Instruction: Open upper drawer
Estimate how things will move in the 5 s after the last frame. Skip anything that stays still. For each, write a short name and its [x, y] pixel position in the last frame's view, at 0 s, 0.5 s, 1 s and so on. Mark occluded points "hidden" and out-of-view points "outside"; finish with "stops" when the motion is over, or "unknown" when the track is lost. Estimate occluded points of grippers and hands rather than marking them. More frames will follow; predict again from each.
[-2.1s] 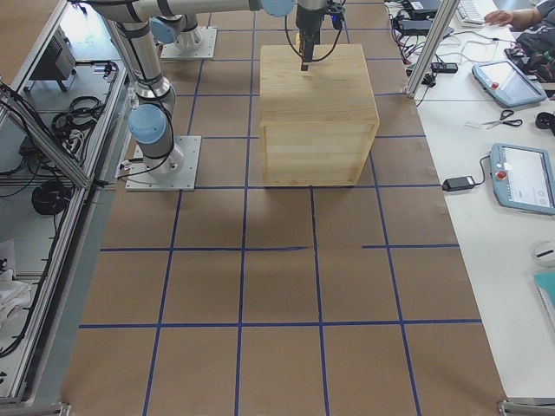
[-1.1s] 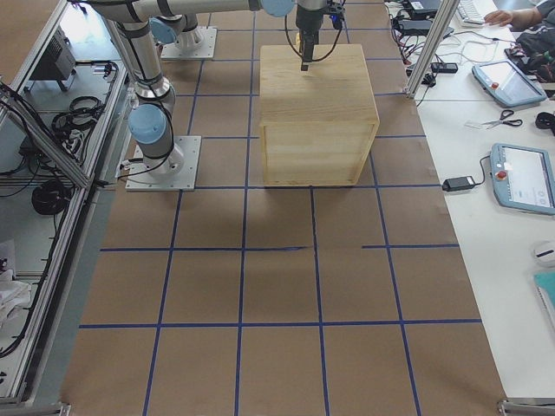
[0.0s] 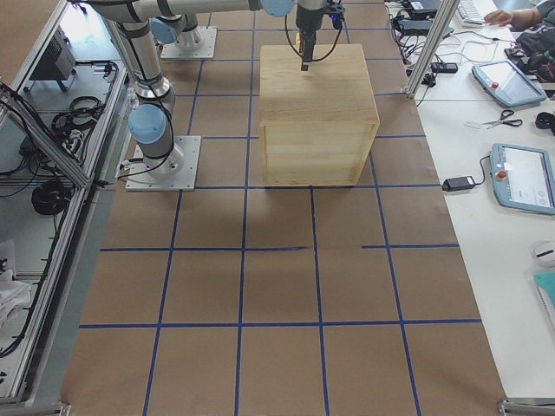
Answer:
wooden upper drawer: hidden [310, 61] [310, 57] [309, 51] [309, 46] [309, 42] stops

